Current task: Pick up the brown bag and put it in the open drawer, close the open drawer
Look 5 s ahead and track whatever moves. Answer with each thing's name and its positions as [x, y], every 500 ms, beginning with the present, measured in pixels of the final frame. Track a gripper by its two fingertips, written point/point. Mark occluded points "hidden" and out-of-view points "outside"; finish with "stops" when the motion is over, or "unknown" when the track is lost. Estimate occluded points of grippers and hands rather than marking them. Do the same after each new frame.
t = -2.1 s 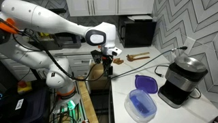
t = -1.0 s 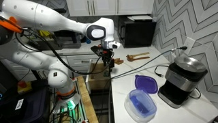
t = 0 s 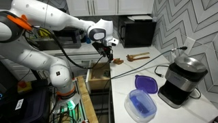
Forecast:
brown bag: [118, 61] [118, 61] [118, 61] [118, 61] [118, 61] [118, 61] [119, 61] [117, 61] [111, 62] [104, 69] [103, 71]
gripper: [110, 63]/[105, 57] [116, 61]/[111, 55] [116, 61]/[112, 55] [119, 61]/[114, 56] [122, 62]/[116, 57] [122, 63]/[119, 60] [121, 63]/[121, 63] [119, 61]/[119, 61] [110, 61]/[110, 61] [104, 66]/[103, 66] [105, 68]/[105, 68]

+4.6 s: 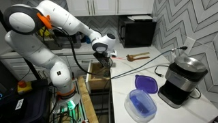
brown bag: [103, 70] [103, 71] [103, 72] [101, 74] [101, 74] [101, 74] [101, 74] [101, 74] [101, 74] [103, 74] [106, 73]
wooden drawer with white front: [99, 76] [99, 76] [99, 76] [99, 76] [99, 76] [99, 76] [99, 76] [99, 76] [99, 76] [101, 76] [104, 76]
gripper: [103, 67]/[103, 67] [106, 69]/[105, 68] [107, 69]/[104, 66] [101, 66]/[95, 61] [101, 66]/[95, 61] [96, 65]/[89, 61] [95, 65]/[88, 63] [97, 66]/[89, 64] [96, 66]/[89, 65] [98, 65]/[91, 64] [101, 64]/[94, 65]

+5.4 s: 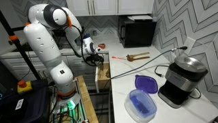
wooden drawer with white front: [107, 76] [108, 76] [108, 76] [108, 76] [107, 76] [106, 76] [105, 76] [106, 76] [111, 75] [116, 75] hidden
gripper: [103, 65]/[96, 66] [104, 66]/[97, 67] [103, 68]/[98, 68] [100, 70]/[98, 67] [97, 70]/[96, 67] [96, 71]/[95, 67] [93, 71]/[93, 67] [94, 71]/[94, 68] [100, 71]/[99, 67] [105, 71]/[103, 67] [105, 71]/[104, 67]

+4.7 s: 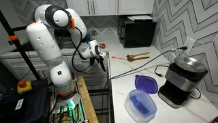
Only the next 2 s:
gripper: [105, 71]/[104, 67] [105, 70]/[104, 67] [103, 64]/[101, 60] [100, 55]/[98, 53] [101, 52]/[97, 50]

